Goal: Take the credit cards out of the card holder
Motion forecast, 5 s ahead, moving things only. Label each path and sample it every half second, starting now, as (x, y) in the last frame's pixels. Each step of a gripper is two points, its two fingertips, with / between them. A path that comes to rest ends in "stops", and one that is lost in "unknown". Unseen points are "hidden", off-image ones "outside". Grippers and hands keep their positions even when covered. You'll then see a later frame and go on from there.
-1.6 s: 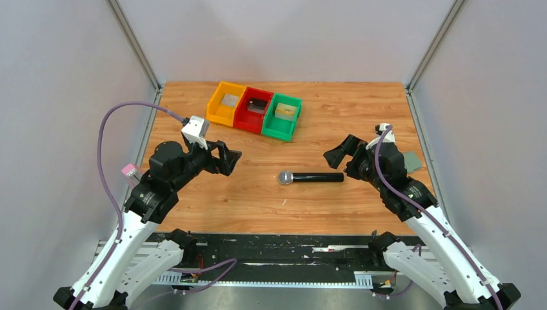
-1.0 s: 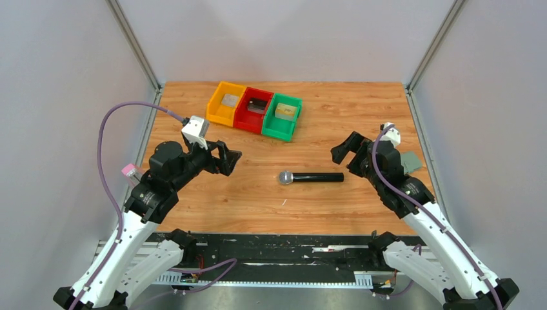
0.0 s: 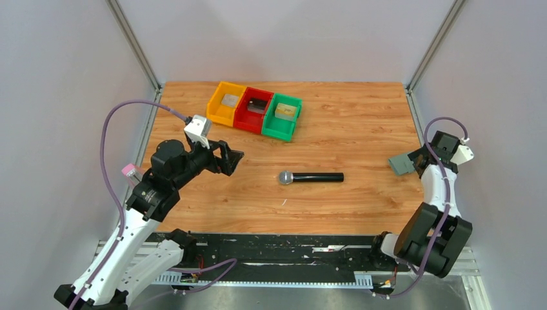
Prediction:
grey-green card holder: (403, 164) (403, 164) (403, 164) (403, 164) (403, 164) (405, 163) (393, 156) (379, 149) hidden hidden hidden
robot's left gripper: (220, 144)/(243, 153) (220, 144)/(243, 153) (220, 144)/(242, 153) (219, 144)/(241, 153) (220, 143)/(242, 153) (220, 143)/(242, 153) (220, 142)/(242, 153) (218, 143)/(241, 151) (220, 159)/(243, 161) (204, 166)/(229, 160) (197, 172)/(220, 161)
robot's right gripper: (415, 160)/(424, 174) (413, 156)/(420, 167) (404, 146)/(410, 157) (387, 148)/(399, 158) (387, 158)/(398, 163) (397, 161)/(398, 161) (391, 157)/(391, 157) (363, 138)/(363, 138) (335, 132)/(335, 132) (287, 141)/(287, 141) (258, 178)/(258, 178)

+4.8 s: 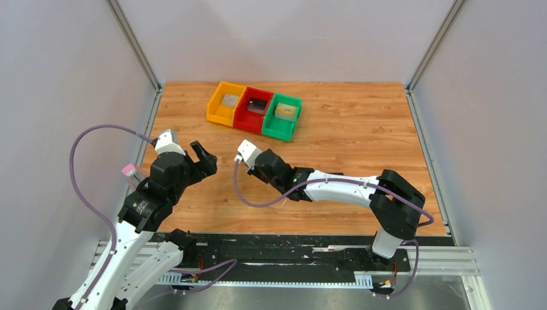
robot's left gripper: (193, 167)/(216, 157) (208, 183)/(229, 174) (224, 196)/(241, 189) (221, 196)/(238, 189) (222, 200)/(238, 193) (225, 201)/(240, 194) (228, 201)/(242, 195) (235, 205)/(249, 199) (240, 203)/(255, 198) (244, 201)/(259, 197) (246, 201)/(258, 198)
robot's right gripper: (260, 161)/(260, 161) (253, 207)/(253, 207) (254, 216)/(258, 212) (258, 199)/(263, 196) (253, 200)/(259, 198) (255, 199)/(260, 197) (259, 197)/(259, 197) (267, 200)/(267, 200) (270, 197)/(270, 197) stops

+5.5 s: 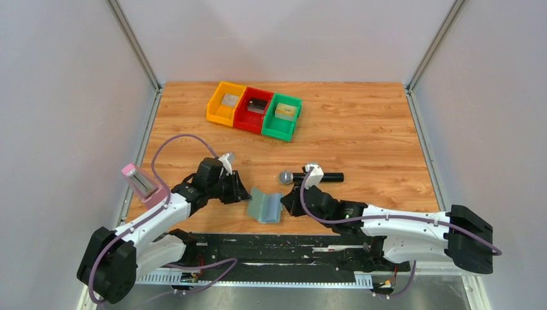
robot's right gripper: (282, 199)/(282, 199) (293, 202)/(297, 202) (282, 204)/(294, 204) (278, 207)/(289, 207) (268, 207)/(281, 207) (275, 211)/(289, 213) (276, 212)/(290, 213) (273, 210)/(282, 210) (263, 207)/(269, 207) stops

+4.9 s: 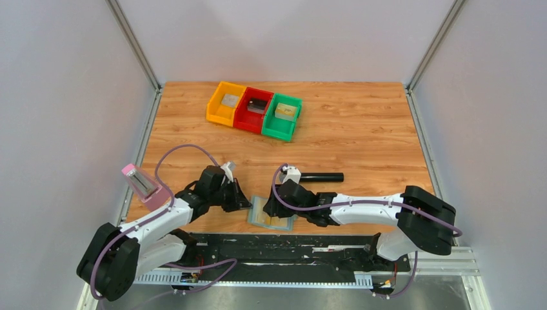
gold credit card: (264, 212) (265, 212) (264, 213) (263, 213) (263, 213) (264, 213) (266, 213) (269, 213) (272, 211) (274, 198) (276, 187)
robot's left gripper: (251, 206)/(252, 206) (248, 201)/(253, 199) (257, 202)/(258, 202) (254, 210)/(255, 210) (254, 210)/(255, 210) (254, 210)/(255, 210) (255, 210)/(255, 210) (254, 211)/(254, 211) (254, 211)/(254, 211) (253, 207)/(259, 205) (265, 190)/(271, 188)
robot's right gripper: (265, 208)/(271, 208) (267, 209)/(270, 209) (269, 210)/(273, 210) (270, 212)/(274, 212) (266, 211)/(271, 211) (265, 209)/(271, 211) (265, 208)/(270, 209) (273, 209)/(273, 209) (279, 207)/(279, 207) (286, 202)/(286, 202) (284, 184)/(284, 184)

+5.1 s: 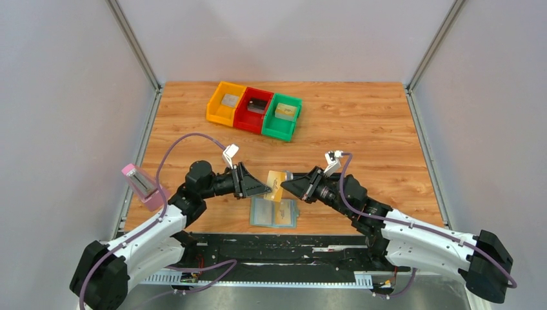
gold credit card: (274, 186) (272, 191) (273, 201) (273, 204) (273, 206) (282, 187) (286, 136) (286, 123) (286, 112) (285, 105) (285, 105)
robot's left gripper: (267, 191)/(271, 189) (270, 191)/(270, 191) (271, 201)/(271, 201) (270, 205)/(270, 205) (270, 205)/(270, 205) (258, 183)/(271, 185) (229, 172)/(251, 176) (219, 176)/(242, 181) stops
robot's right gripper: (283, 183)/(283, 183) (279, 192)/(281, 191) (286, 175)/(289, 172) (276, 190)/(278, 188) (276, 192)/(276, 192) (288, 175)/(288, 175) (294, 129)/(294, 129) (293, 100)/(293, 100) (294, 95)/(294, 95) (294, 99)/(294, 99) (293, 100)/(293, 100)

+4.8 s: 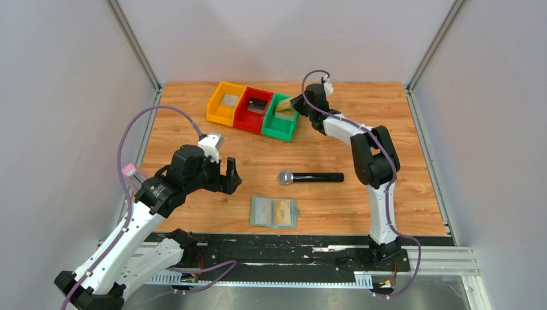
robot's left gripper: (218, 175)/(241, 181) (218, 175)/(241, 181) (216, 174)/(240, 180) (218, 176)/(242, 181) (238, 199)/(256, 199) (250, 208)/(261, 206) (259, 208)/(262, 207) stops
robot's right gripper: (294, 99)/(294, 99) (293, 96)/(294, 96) (298, 95)/(300, 97) (312, 82)/(315, 84) (300, 121)/(303, 122) (282, 178)/(286, 178) (273, 201)/(280, 201) (273, 205)/(283, 205) (265, 208)/(277, 209) (265, 210)/(273, 210) (268, 208)/(279, 208)

